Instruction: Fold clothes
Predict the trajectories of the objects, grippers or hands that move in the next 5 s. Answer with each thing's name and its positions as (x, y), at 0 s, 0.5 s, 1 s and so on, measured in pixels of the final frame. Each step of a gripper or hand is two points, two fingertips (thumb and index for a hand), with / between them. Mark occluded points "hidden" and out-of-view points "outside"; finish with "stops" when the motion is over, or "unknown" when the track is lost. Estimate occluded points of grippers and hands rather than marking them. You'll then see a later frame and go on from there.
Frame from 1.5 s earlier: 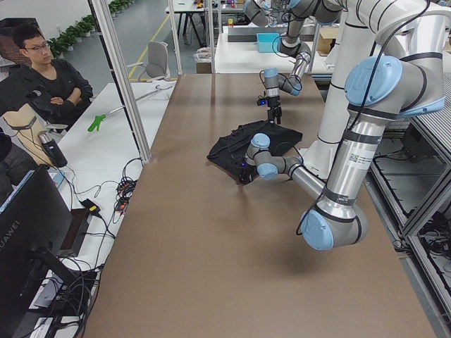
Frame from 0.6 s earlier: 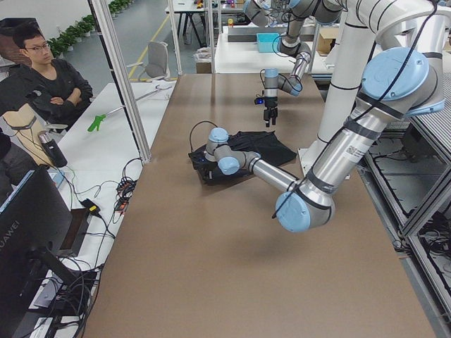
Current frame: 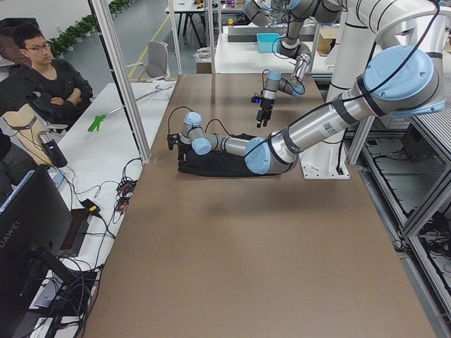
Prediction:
left gripper: (179, 163)/(181, 161) (184, 168)/(186, 165) (189, 173)/(191, 170) (193, 177)/(195, 175) (194, 176)/(196, 174) (195, 176)/(197, 174) (195, 176)/(197, 174) (198, 176)/(200, 173) stops
right gripper: (258, 127)/(264, 127) (263, 133)/(268, 132) (268, 138)/(272, 137) (273, 142)/(276, 142) (273, 142)/(276, 142) (273, 142)/(275, 141) (274, 140)/(276, 140) (277, 139)/(279, 138) (280, 138)/(282, 138) stops

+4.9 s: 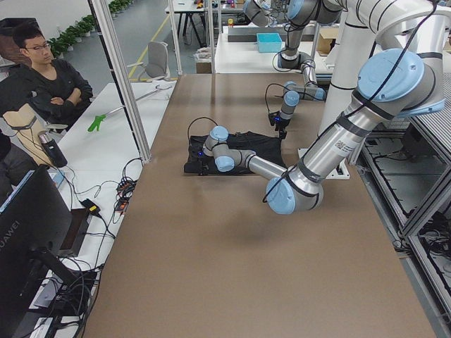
left gripper: (199, 175)/(202, 173) (199, 175)/(202, 172) (199, 175)/(202, 171) (200, 179)/(203, 174) (200, 207)/(205, 202) (206, 231)/(211, 225) (216, 250)/(223, 242) (221, 261)/(229, 252) (221, 265)/(230, 258) (217, 265)/(228, 259) (213, 265)/(224, 259)
hand on the left: (55, 98)/(51, 100) (55, 98)/(51, 100) (55, 98)/(51, 100) (55, 98)/(51, 100) (55, 98)/(51, 100) (55, 98)/(51, 100) (55, 98)/(51, 100) (58, 104)/(55, 107) (63, 116)/(62, 119) (63, 120)/(62, 123) (56, 115)/(55, 119)
hand on the right: (74, 89)/(78, 89) (74, 89)/(78, 89) (74, 89)/(78, 89) (74, 89)/(78, 89) (74, 89)/(78, 89) (74, 89)/(78, 89) (74, 89)/(78, 89) (74, 97)/(77, 97) (73, 109)/(75, 112) (71, 115)/(70, 120) (64, 113)/(62, 119)

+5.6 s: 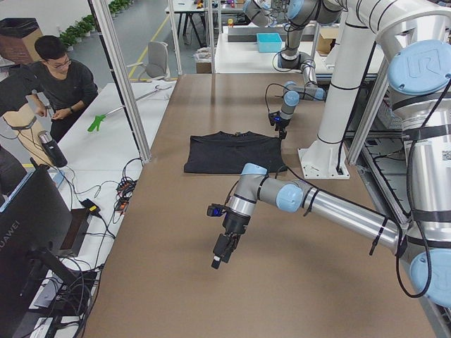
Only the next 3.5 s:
left gripper: (214, 268)/(225, 263) (213, 275)/(223, 269) (211, 282)/(222, 275) stops

